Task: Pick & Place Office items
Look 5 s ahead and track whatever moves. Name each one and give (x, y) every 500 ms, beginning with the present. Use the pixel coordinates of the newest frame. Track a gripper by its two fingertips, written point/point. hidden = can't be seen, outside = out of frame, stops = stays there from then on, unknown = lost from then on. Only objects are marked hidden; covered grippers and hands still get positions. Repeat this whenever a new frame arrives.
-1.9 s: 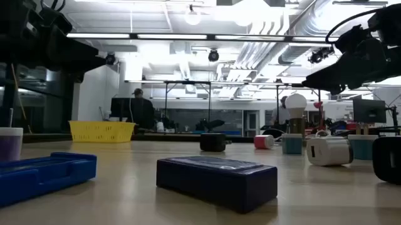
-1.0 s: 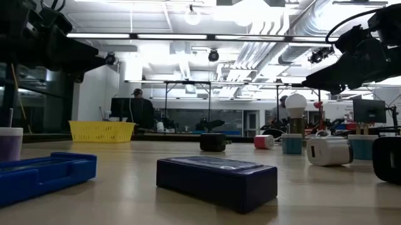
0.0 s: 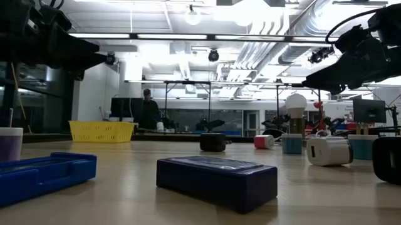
robot's left gripper: (105, 63)/(98, 54) (110, 61)/(106, 54) (122, 55)/(117, 49) (111, 40)/(104, 32) (89, 35)/(80, 27) (41, 50)/(21, 41) outside outside outside outside outside

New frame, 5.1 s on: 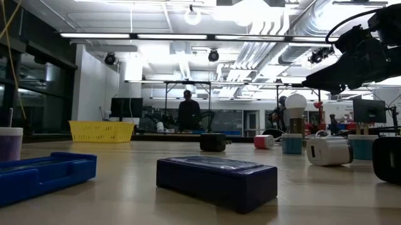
robot's left gripper: outside outside outside outside outside outside outside outside outside (71, 85)/(69, 85) (100, 89)/(101, 88)

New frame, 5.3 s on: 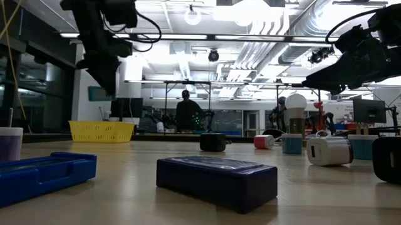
small teal box: (101, 94) (99, 103) (96, 111) (94, 120) (93, 128) (92, 132) stops
robot's left gripper: (112, 92)/(114, 92) (109, 94)/(112, 94) (101, 110)/(104, 110) (95, 119)/(98, 120) (93, 126)/(96, 127) (91, 126)/(97, 128) (92, 125)/(98, 127) (99, 107)/(104, 107) (112, 103)/(117, 102) (119, 96)/(124, 95) (107, 88)/(110, 86)

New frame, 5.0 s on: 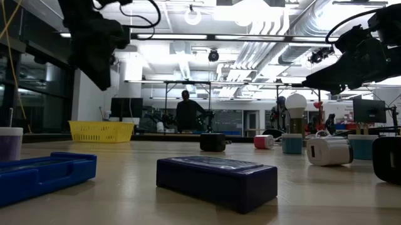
robot's left gripper: (107, 88)/(110, 86) (59, 82)/(65, 80) outside/(3, 69) outside outside outside outside outside outside outside outside

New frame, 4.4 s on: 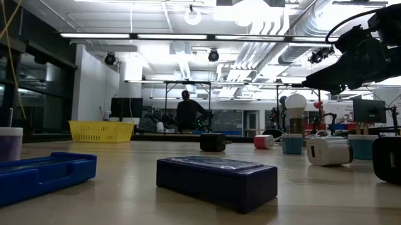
robot's left gripper: outside outside outside outside outside outside outside outside outside outside (39, 98)/(50, 101)

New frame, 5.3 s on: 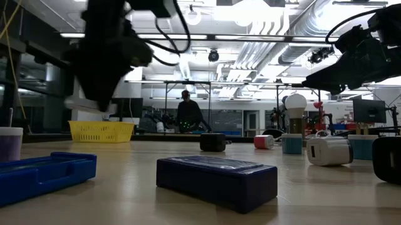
flat white box: (90, 105) (126, 100) (122, 104) (115, 104) (107, 104) (110, 121) (110, 129) hidden hidden hidden hidden
robot's left gripper: (96, 107)/(104, 109) (128, 101)/(136, 102) (122, 105)/(130, 106) (113, 102)/(121, 104) (104, 103)/(113, 105) (105, 119)/(114, 121) (104, 127)/(113, 128) (104, 130)/(113, 131) (102, 131)/(111, 132) stops

